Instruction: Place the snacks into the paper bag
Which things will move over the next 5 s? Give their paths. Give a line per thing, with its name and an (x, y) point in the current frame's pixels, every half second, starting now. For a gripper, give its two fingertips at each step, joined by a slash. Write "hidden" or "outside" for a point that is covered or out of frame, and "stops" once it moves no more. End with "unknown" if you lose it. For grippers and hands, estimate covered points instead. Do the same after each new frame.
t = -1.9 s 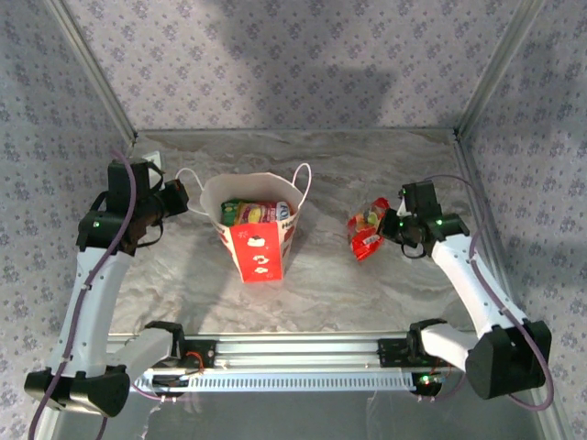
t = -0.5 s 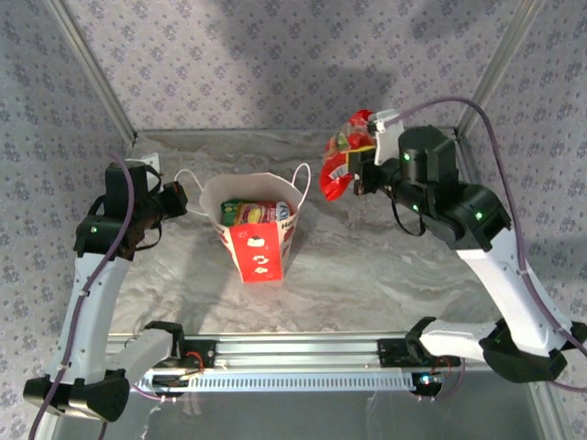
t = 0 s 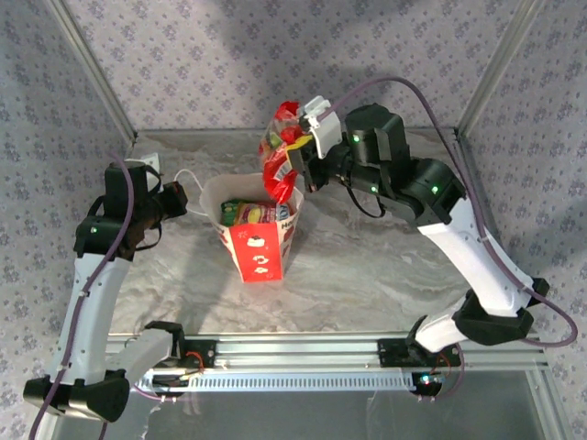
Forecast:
red candy packet: (282, 152) (254, 164) (235, 181) (238, 187) (234, 190) stops
robot's right gripper: (288, 149)/(289, 148) (260, 152)/(261, 151) (241, 175)/(241, 174) (244, 174)/(245, 173) (244, 173)/(244, 172) (237, 179)/(237, 178) (242, 180)/(242, 180) (248, 183)/(249, 183) (243, 182)/(244, 182) (244, 174)/(244, 174) (247, 172)/(247, 172)

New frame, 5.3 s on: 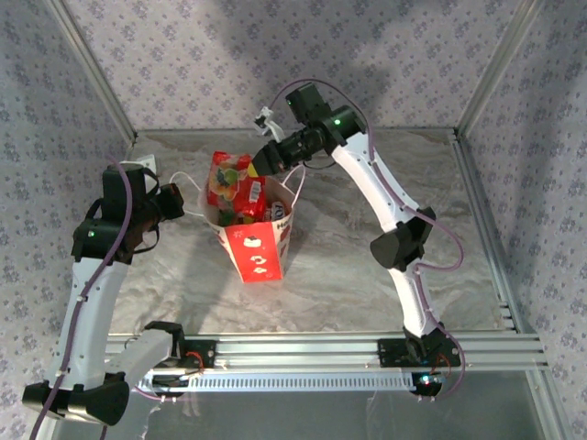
red candy packet: (236, 188) (245, 197) (247, 201) (244, 183) (243, 186) (243, 194) (244, 202) (245, 207) (248, 206) stops
robot's right gripper: (250, 174)/(250, 174) (260, 188)/(260, 187) (263, 199)/(264, 198) (260, 174)/(260, 173) (253, 187)/(253, 187) (253, 190)/(253, 189) (253, 195)/(253, 195) (259, 212)/(262, 202) (252, 197)/(262, 178) (239, 187)/(240, 185) (242, 201)/(243, 200)

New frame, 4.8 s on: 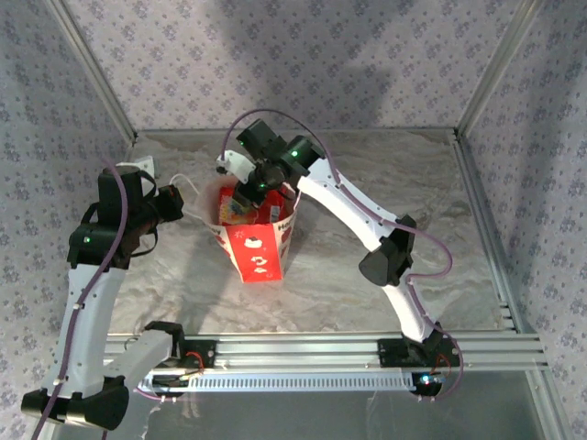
red candy packet: (251, 207) (253, 207) (254, 207) (256, 206) (256, 207) (256, 207) (258, 204) (261, 199) (266, 197) (274, 198) (275, 199)
red and white paper bag: (250, 227) (251, 227) (252, 226) (252, 225) (252, 225) (253, 225) (256, 223) (260, 220) (266, 218) (272, 217) (275, 218)
robot's left gripper: (177, 195)/(177, 195) (178, 195)/(178, 195) (182, 194)/(182, 194) (184, 192)/(184, 192) (184, 192)/(184, 192) (184, 192)/(184, 192) (186, 187)/(186, 187) (204, 181)/(204, 181) (213, 174)/(213, 174) (216, 170)/(216, 170) (210, 176)/(219, 176)
robot's right gripper: (237, 199)/(238, 198) (240, 207)/(244, 200) (271, 180)/(288, 164) (292, 181)/(311, 172) (303, 178)/(324, 171) (298, 177)/(318, 173) (291, 175)/(292, 175) (298, 164)/(298, 164) (314, 157)/(315, 157) (321, 164)/(322, 164) (324, 172)/(338, 170)

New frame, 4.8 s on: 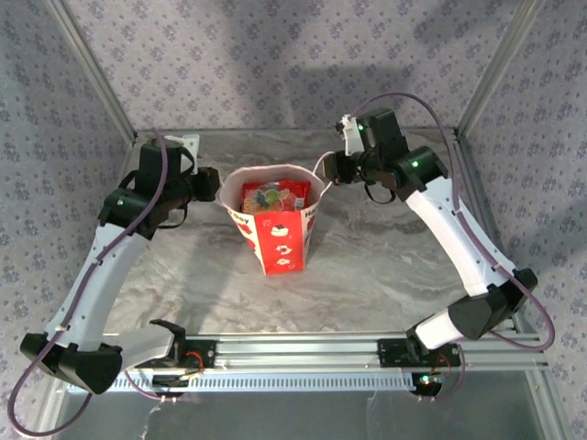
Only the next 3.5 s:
robot's left gripper: (214, 176)/(216, 176) (203, 176)/(221, 175) (170, 178)/(192, 174) (150, 210)/(170, 203) (147, 233)/(165, 225) (151, 217)/(171, 210) (159, 212)/(182, 207) (156, 217)/(188, 210)
robot's right gripper: (326, 167)/(330, 167) (330, 169)/(350, 167) (364, 168)/(393, 164) (403, 189)/(433, 195) (415, 211)/(445, 222) (413, 212)/(442, 222) (388, 211)/(419, 212) (391, 211)/(422, 212)

